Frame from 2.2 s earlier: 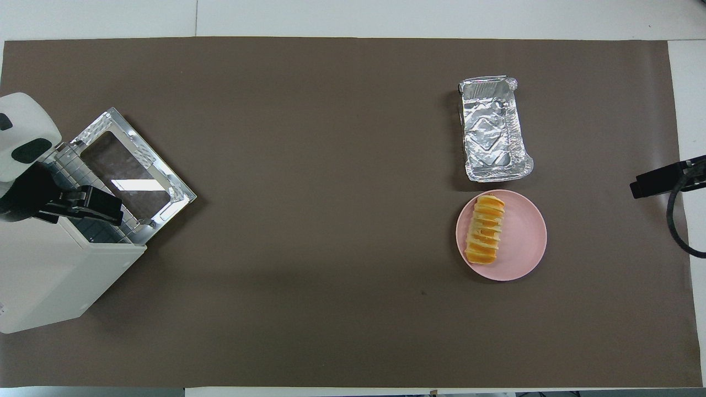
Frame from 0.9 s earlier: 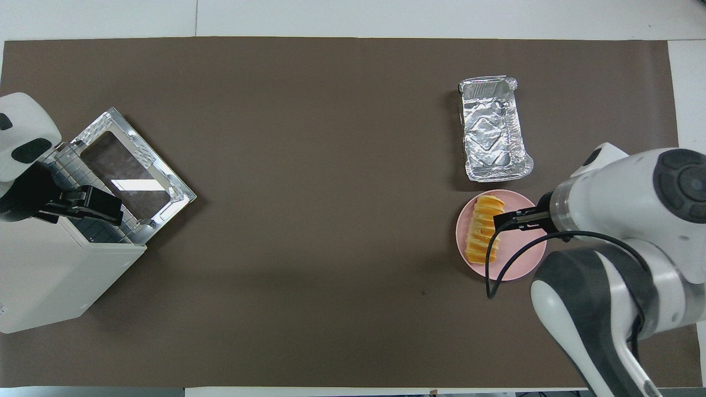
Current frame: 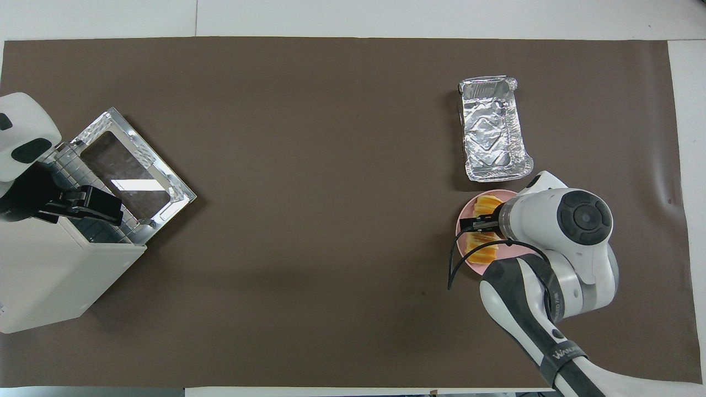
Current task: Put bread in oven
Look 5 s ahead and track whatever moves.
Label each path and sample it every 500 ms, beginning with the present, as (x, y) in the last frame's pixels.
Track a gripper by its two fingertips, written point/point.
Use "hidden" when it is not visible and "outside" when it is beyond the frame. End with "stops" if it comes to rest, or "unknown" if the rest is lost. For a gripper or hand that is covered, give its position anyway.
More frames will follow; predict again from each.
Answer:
golden ridged bread loaf: (485, 229) (485, 229) (486, 225) (494, 203) (512, 160) (506, 128) (485, 122) stops
robot's right gripper: (509, 221)/(470, 224) (507, 219)/(469, 223) (493, 219)/(480, 221) (499, 200)/(493, 200) (530, 135)/(524, 135) (501, 112)/(496, 113) (488, 115)/(483, 116) (500, 116)/(477, 120) (528, 105)/(489, 112) (533, 111)/(500, 118) (515, 116)/(512, 116)

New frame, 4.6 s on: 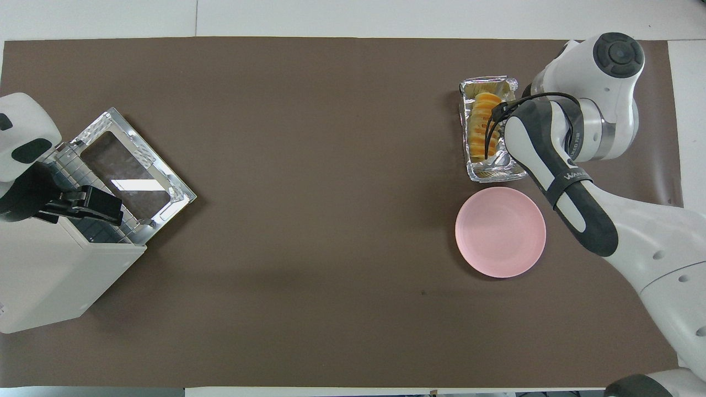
golden ridged bread loaf: (483, 125) (487, 126) (483, 128) (462, 132) (391, 144) (326, 177) (309, 201) (311, 207) stops
aluminium foil tray: (494, 129) (497, 129) (494, 130) (472, 134) (397, 148) (331, 181) (312, 206) (313, 213) stops
robot's left gripper: (116, 217)/(56, 215) (116, 217)/(56, 215) (116, 217)/(56, 215) (116, 217)/(56, 215) (116, 217)/(56, 215) (116, 217)/(56, 215) (116, 217)/(56, 215) (116, 217)/(56, 215) (120, 206)/(60, 205) (263, 180)/(210, 182) (355, 205)/(313, 207)
robot's right gripper: (528, 112)/(502, 118) (514, 116)/(513, 116) (519, 117)/(518, 118) (495, 116)/(494, 116) (389, 145)/(388, 145) (345, 175)/(344, 175) (338, 193)/(337, 193) (352, 196)/(327, 197) (406, 167)/(363, 164) (499, 133)/(453, 134) (594, 131)/(544, 136)

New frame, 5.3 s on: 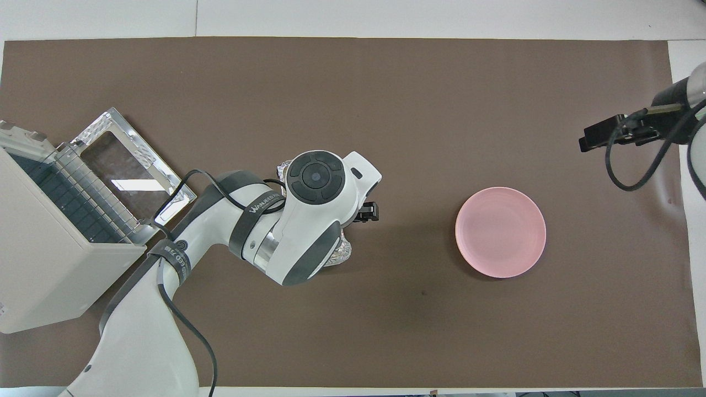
golden ridged bread loaf: (311, 207) (311, 207) (314, 207) (235, 176) (119, 158) (90, 173) (73, 182) (65, 189) (63, 195) (68, 199) (72, 202)
aluminium foil tray: (313, 213) (313, 213) (316, 213) (238, 179) (125, 160) (93, 175) (78, 183) (69, 187) (68, 193) (72, 197) (75, 198)
robot's left gripper: (365, 217)/(325, 219) (353, 219)/(334, 220) (339, 214)/(338, 215) (251, 151)/(251, 151) (159, 144)/(158, 144) (127, 154)/(126, 155) (112, 164)/(111, 165) (103, 174)/(103, 175) (101, 185)/(100, 186) stops
robot's right gripper: (655, 145)/(602, 152) outside/(653, 185) stops

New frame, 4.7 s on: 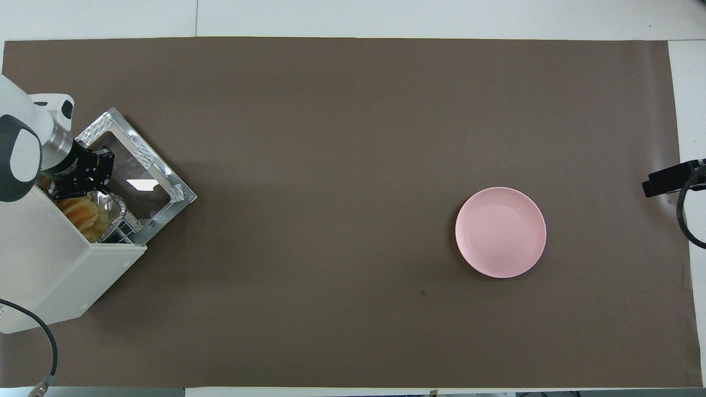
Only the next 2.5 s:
robot's left gripper: (105, 188)/(105, 188) (113, 181)/(98, 192) (119, 159)/(78, 182) (97, 153)/(43, 170) (67, 177)/(5, 192) (84, 188)/(24, 200)

